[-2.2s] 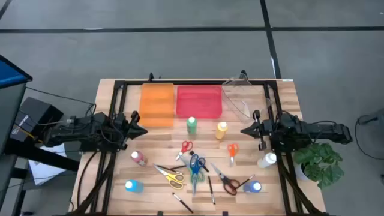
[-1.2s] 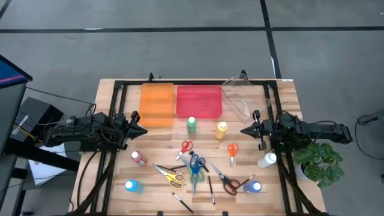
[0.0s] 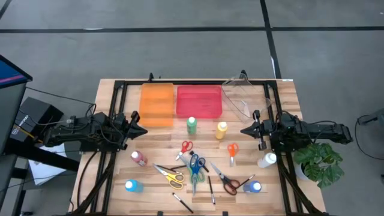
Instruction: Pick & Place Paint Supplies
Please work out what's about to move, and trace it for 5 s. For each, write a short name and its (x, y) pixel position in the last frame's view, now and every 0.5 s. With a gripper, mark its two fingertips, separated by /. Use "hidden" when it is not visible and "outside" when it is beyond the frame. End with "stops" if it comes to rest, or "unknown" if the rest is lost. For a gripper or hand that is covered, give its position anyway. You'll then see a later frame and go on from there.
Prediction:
robot's right gripper: (240, 131)/(240, 131) (241, 130)/(241, 130) (242, 127)/(242, 127) (239, 119)/(241, 111) (225, 114)/(227, 108) (214, 119)/(214, 119) (215, 123)/(215, 123) (215, 120)/(215, 120) (224, 127)/(224, 120) (224, 128)/(226, 118) (220, 130)/(222, 120)

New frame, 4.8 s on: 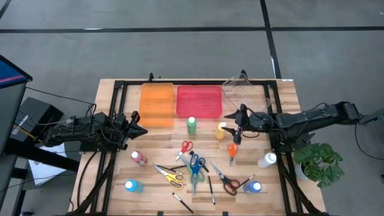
yellow paint bottle: (221, 130) (221, 130) (221, 131) (226, 114) (232, 97) (240, 81) stops
robot's right gripper: (221, 128)/(223, 118) (218, 131)/(220, 121) (218, 128)/(219, 124) (218, 126)/(219, 122) (226, 105)/(228, 102) (244, 71)/(247, 69) (239, 74)/(242, 72) (235, 75)/(239, 73) (240, 78)/(244, 76) stops

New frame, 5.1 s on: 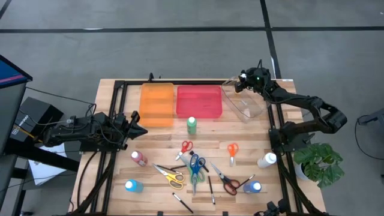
robot's right gripper: (238, 76)/(242, 74) (236, 77)/(244, 73) (239, 73)/(248, 68) (251, 99)/(258, 92) (258, 126)/(265, 120) (264, 143)/(271, 138) (273, 152)/(276, 148) (275, 153)/(275, 153) (272, 156)/(272, 156) (270, 149)/(270, 149) (269, 157)/(274, 150)

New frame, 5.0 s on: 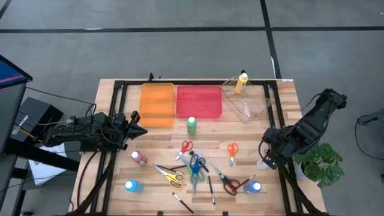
white paint bottle: (266, 161) (266, 161) (266, 161) (266, 161) (266, 161) (266, 161) (265, 161) (261, 156) (249, 139) (241, 110) (243, 100)
robot's right gripper: (269, 157)/(274, 150) (269, 163)/(278, 153) (268, 164)/(276, 155) (269, 162)/(274, 156) (268, 161)/(273, 156) (270, 162)/(273, 158) (270, 162)/(273, 158) (267, 153)/(270, 149) (255, 134)/(258, 130) (248, 104)/(250, 101) (247, 87)/(250, 84)

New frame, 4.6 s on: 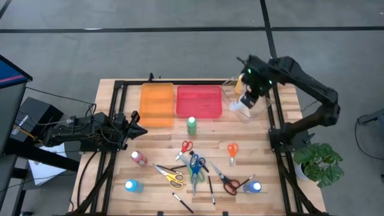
white paint bottle: (239, 104) (244, 99) (249, 94) stops
robot's right gripper: (246, 98)/(249, 95) (249, 85)/(252, 83) (254, 86)/(257, 84) (255, 85)/(258, 83) (254, 87)/(258, 85) (253, 87)/(257, 84) (252, 90)/(257, 86) (250, 88)/(256, 84) (254, 85)/(260, 81) (251, 95)/(256, 89) (249, 141)/(253, 133)

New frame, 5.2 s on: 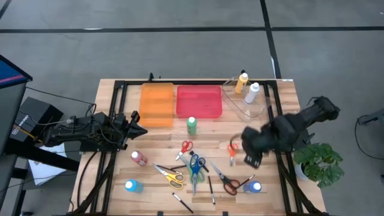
dark blue paint bottle: (252, 187) (252, 187) (252, 187) (252, 187) (252, 187) (252, 187) (252, 187) (253, 178) (245, 146) (244, 107) (255, 102)
robot's right gripper: (252, 157)/(256, 149) (258, 181)/(264, 173) (254, 189)/(261, 180) (256, 194)/(264, 183) (254, 192)/(261, 181) (255, 190)/(261, 181) (257, 189)/(260, 184) (262, 182)/(264, 177) (250, 140)/(253, 136) (251, 102)/(255, 99) (260, 94)/(263, 92)

